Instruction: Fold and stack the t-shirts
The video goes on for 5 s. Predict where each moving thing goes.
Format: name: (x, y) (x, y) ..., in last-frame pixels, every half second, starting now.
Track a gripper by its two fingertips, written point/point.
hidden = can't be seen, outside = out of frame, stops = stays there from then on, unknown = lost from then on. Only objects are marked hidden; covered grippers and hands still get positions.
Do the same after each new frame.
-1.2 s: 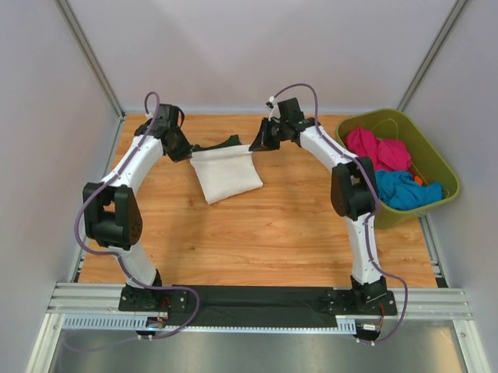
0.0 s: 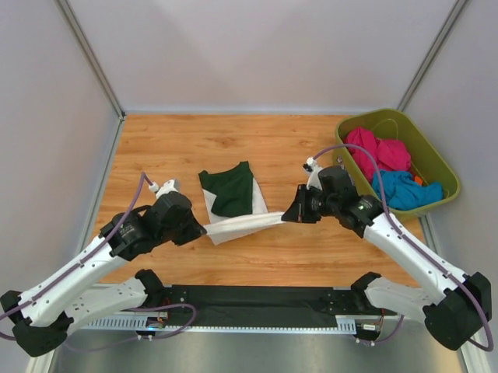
white and dark green t-shirt: (234, 204) (232, 201) (230, 194) (232, 184) (230, 174) stops
robot's left gripper: (204, 231)/(204, 231) (192, 206)/(192, 206) (191, 186)/(191, 186) (195, 174)/(195, 174) (192, 160)/(197, 157) (194, 139)/(194, 139) (212, 162)/(212, 162) (211, 161)/(211, 161) (208, 157)/(208, 157) (198, 155)/(198, 155) (177, 126)/(194, 119)
robot's right gripper: (283, 218)/(283, 218) (263, 185)/(263, 185) (258, 170)/(258, 170) (258, 161)/(258, 161) (255, 149)/(261, 150) (261, 137)/(262, 137) (243, 148)/(243, 148) (243, 147)/(243, 147) (245, 149)/(245, 149) (250, 149)/(250, 149) (244, 112)/(265, 113)

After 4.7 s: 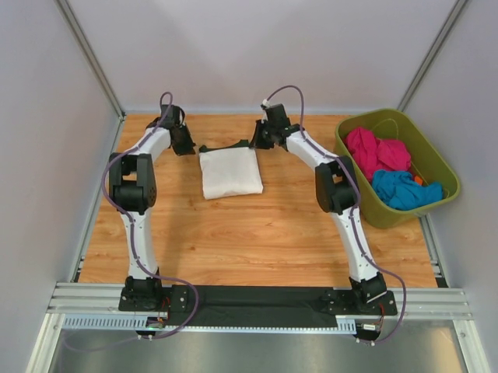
white and dark green t-shirt: (230, 170) (230, 170) (230, 170) (230, 170) (230, 170) (210, 164) (171, 156) (148, 149) (141, 149) (133, 148) (130, 148)
robot's left gripper: (195, 152)/(195, 152) (175, 134)/(195, 125) (194, 175)/(207, 165) (198, 179)/(210, 170) (206, 173)/(207, 173) (189, 157)/(189, 157) (147, 155)/(147, 155) (123, 148)/(123, 148) (104, 146)/(119, 142) (98, 139)/(120, 130) (120, 141)/(143, 130)
robot's right gripper: (251, 146)/(251, 146) (255, 101)/(279, 102) (272, 154)/(296, 157) (273, 150)/(298, 154) (274, 153)/(299, 156) (276, 153)/(301, 156) (276, 148)/(301, 151) (274, 147)/(298, 151) (273, 140)/(297, 143) (275, 131)/(300, 133) (300, 135)/(329, 138)

